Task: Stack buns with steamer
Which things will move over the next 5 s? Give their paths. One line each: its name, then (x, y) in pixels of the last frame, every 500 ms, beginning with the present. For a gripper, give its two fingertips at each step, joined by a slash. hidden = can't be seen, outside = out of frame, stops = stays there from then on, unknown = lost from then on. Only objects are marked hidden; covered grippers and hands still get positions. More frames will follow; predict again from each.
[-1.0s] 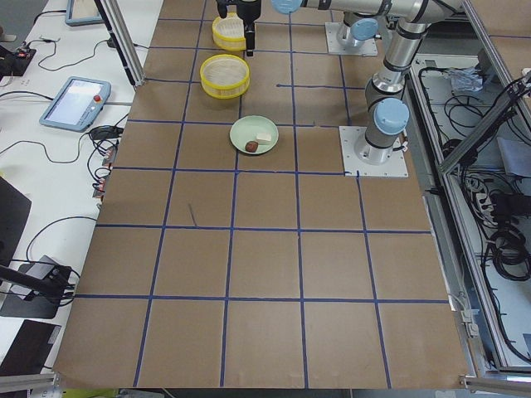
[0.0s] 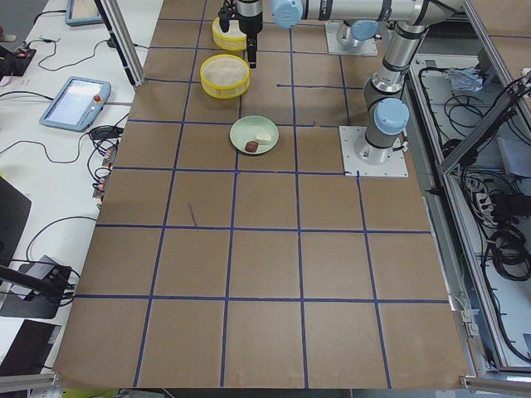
yellow steamer tier: (234, 32) (234, 32) (234, 32) (234, 32) (234, 32) (234, 32) (234, 31) (233, 30) (229, 26) (223, 19) (222, 28)
right gripper: (252, 68)/(252, 63) (255, 95)/(255, 89) (258, 121)/(257, 115) (260, 140)/(259, 134) (259, 136)/(258, 131) (249, 114)/(248, 109) (236, 88)/(235, 83) (231, 84)/(230, 79) (228, 92)/(227, 87) (226, 106)/(225, 101) (232, 122)/(232, 116)
left gripper: outside outside outside outside (235, 14)/(235, 9) (234, 16)/(234, 12) (233, 19)/(233, 15) (233, 18)/(233, 14) (231, 13)/(231, 9) (226, 6)/(226, 2) (227, 14)/(227, 10)

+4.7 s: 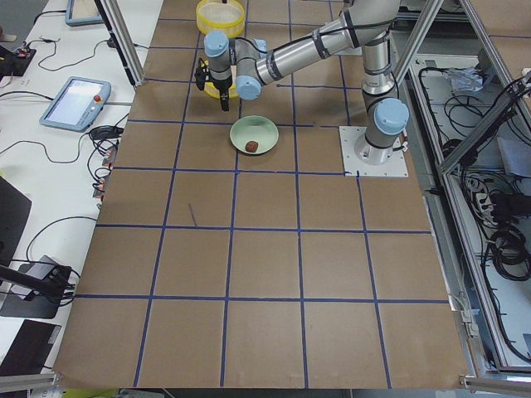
brown bun: (251, 147) (251, 147) (251, 147) (247, 133) (237, 107) (229, 82) (224, 75) (220, 69) stops
yellow steamer tier: (221, 17) (222, 33) (224, 49) (225, 58) (224, 61) stops
right gripper: (226, 111)/(225, 105) (235, 127)/(235, 120) (245, 142)/(245, 136) (245, 135)/(245, 129) (237, 110)/(237, 103) (230, 85)/(229, 79) (226, 79)/(225, 73) (221, 74)/(221, 67) (229, 71)/(228, 64) (243, 70)/(242, 64) (254, 66)/(253, 60)
left gripper: (225, 3)/(225, 0) (228, 19)/(228, 15) (231, 34)/(231, 30) (232, 43)/(232, 38) (231, 45)/(231, 40) (231, 47)/(231, 42) (229, 42)/(229, 37) (228, 36)/(228, 31) outside outside outside

